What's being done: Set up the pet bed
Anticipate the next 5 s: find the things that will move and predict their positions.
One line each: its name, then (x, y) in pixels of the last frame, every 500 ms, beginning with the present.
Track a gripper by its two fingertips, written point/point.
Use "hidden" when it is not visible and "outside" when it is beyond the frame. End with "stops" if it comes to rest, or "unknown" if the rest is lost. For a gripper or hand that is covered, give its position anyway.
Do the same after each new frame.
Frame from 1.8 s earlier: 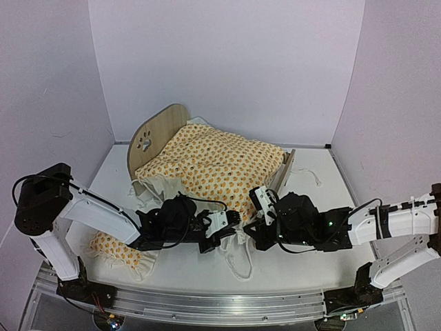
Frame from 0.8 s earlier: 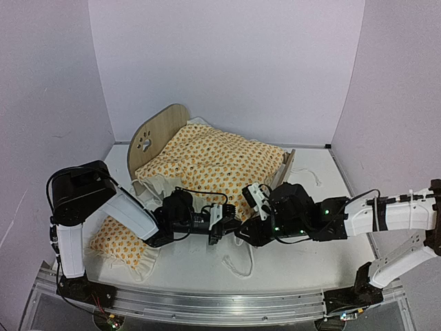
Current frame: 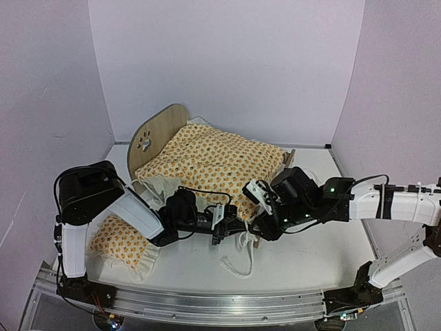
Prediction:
robot's left gripper: (250, 227)/(250, 228) (249, 226)/(249, 227) (249, 226)/(249, 226) (249, 226)/(249, 227) (239, 219)/(240, 233) (231, 217)/(233, 231) (240, 249)/(245, 262) (254, 237)/(259, 247) (226, 239)/(226, 239) (218, 226)/(218, 226) (218, 234)/(218, 235)
robot's right gripper: (250, 230)/(258, 222) (249, 230)/(254, 226) (255, 228)/(258, 225) (249, 232)/(253, 228) (266, 241)/(266, 241) (282, 248)/(282, 248) (266, 234)/(266, 234) (264, 234)/(264, 234) (274, 229)/(275, 229) (304, 183)/(305, 183) (301, 187)/(301, 187)

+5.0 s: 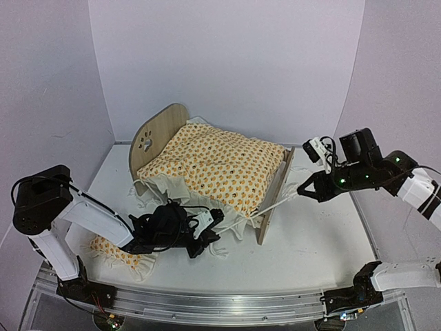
small orange-patterned ruffled pillow: (125, 246) (125, 246) (125, 246) (125, 246) (125, 246) (125, 246) (125, 246) (128, 247) (124, 241) (113, 122) (149, 124)
robot's left gripper: (218, 237)/(218, 238) (200, 215)/(208, 229) (145, 180)/(158, 174) (158, 183)/(164, 177) (151, 189)/(151, 189) (142, 188)/(143, 188) (117, 202)/(136, 191) (116, 255)/(124, 236) (112, 242)/(115, 235) (96, 126)/(97, 126) (174, 122)/(175, 122)
robot's right gripper: (299, 192)/(299, 191) (270, 255)/(281, 249) (242, 214)/(257, 203) (230, 207)/(245, 195) (216, 208)/(226, 203) (223, 210)/(231, 207) (229, 192)/(242, 185) (241, 202)/(254, 192) (247, 196)/(261, 187) (251, 191)/(265, 182) (257, 187)/(272, 178)

